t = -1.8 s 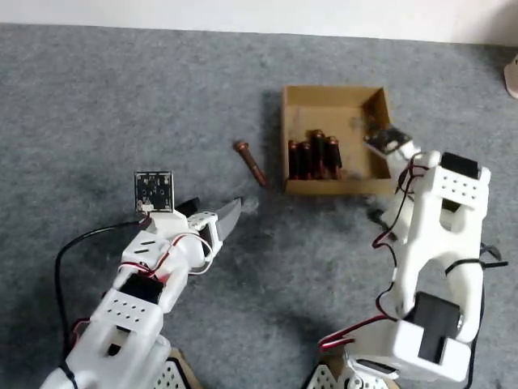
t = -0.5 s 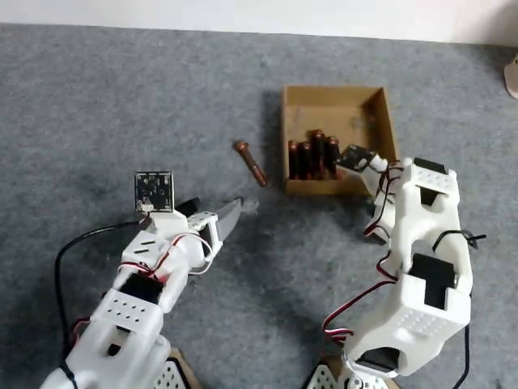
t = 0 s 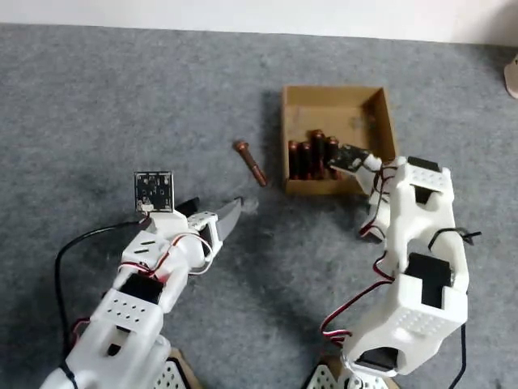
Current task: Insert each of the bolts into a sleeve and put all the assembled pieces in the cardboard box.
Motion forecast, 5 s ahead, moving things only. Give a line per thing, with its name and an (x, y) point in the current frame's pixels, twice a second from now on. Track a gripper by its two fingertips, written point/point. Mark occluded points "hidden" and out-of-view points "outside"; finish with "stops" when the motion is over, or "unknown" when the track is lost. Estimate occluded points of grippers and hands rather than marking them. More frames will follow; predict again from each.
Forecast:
copper bolt: (250, 163) (250, 163) (250, 163) (250, 163) (247, 165) (238, 169) (240, 172) (249, 168) (262, 163) (269, 164) (267, 164)
black sleeve: hidden hidden hidden hidden hidden hidden hidden (331, 223) (311, 215) (295, 213) (289, 209)
left gripper: (198, 199)/(242, 198) (198, 195)/(242, 194) (193, 180)/(236, 174) (208, 171)/(246, 164) (220, 167)/(247, 159) (229, 165)/(240, 160) (233, 165)/(243, 162) (243, 156)/(254, 157) (257, 147)/(268, 150) (262, 147)/(273, 150) (259, 149)/(269, 152)
right gripper: (376, 226)/(394, 211) (370, 232)/(384, 220) (351, 240)/(366, 233) (347, 238)/(362, 237) (347, 239)/(362, 237) (346, 239)/(360, 237) (337, 236)/(352, 234) (323, 219)/(339, 215) (303, 211)/(318, 205) (286, 208)/(301, 200) (277, 203)/(292, 194)

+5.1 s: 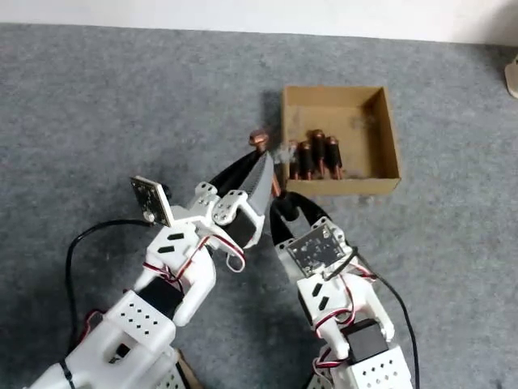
copper bolt: (267, 164) (268, 165) (268, 167) (268, 169) (283, 186) (296, 200) (304, 204) (316, 204) (328, 196) (340, 179) (345, 159)
black sleeve: (287, 208) (282, 211) (277, 213) (273, 215) (286, 210) (297, 206) (305, 205) (316, 203) (327, 195) (339, 179) (346, 162)
left gripper: (258, 150)/(269, 152) (260, 152)/(270, 154) (262, 154)/(271, 156) (262, 156)/(271, 159) (277, 172)/(289, 175) (286, 185)/(302, 190) (277, 187)/(301, 198) (270, 197)/(294, 207) (246, 196)/(272, 203) (212, 192)/(238, 195) (172, 229)/(193, 232)
right gripper: (275, 202)/(291, 193) (270, 204)/(285, 195) (265, 207)/(280, 198) (261, 209)/(276, 199) (278, 207)/(294, 199) (293, 205)/(311, 198) (300, 207)/(321, 195) (308, 201)/(328, 189) (318, 189)/(338, 183) (331, 175)/(349, 171) (337, 159)/(355, 155)

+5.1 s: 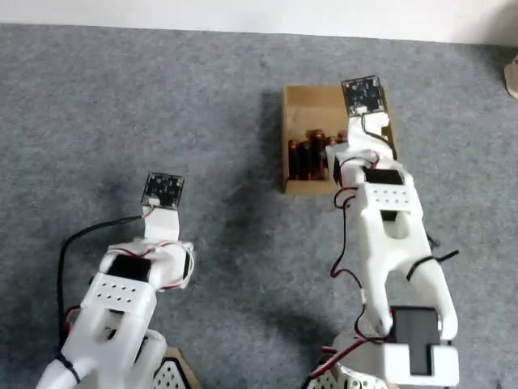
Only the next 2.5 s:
copper bolt: (346, 156) (350, 157) (354, 159) stops
black sleeve: (347, 158) (350, 161) (352, 164) stops
left gripper: (164, 236)/(184, 239) (166, 241)/(185, 245) (168, 246)/(187, 250) (170, 250)/(187, 254) (167, 250)/(185, 254) (165, 250)/(183, 254)
right gripper: (338, 156)/(356, 152) (342, 179)/(362, 176) (346, 202)/(368, 200) (349, 226)/(372, 224) (349, 249)/(369, 249) (350, 271)/(366, 273)

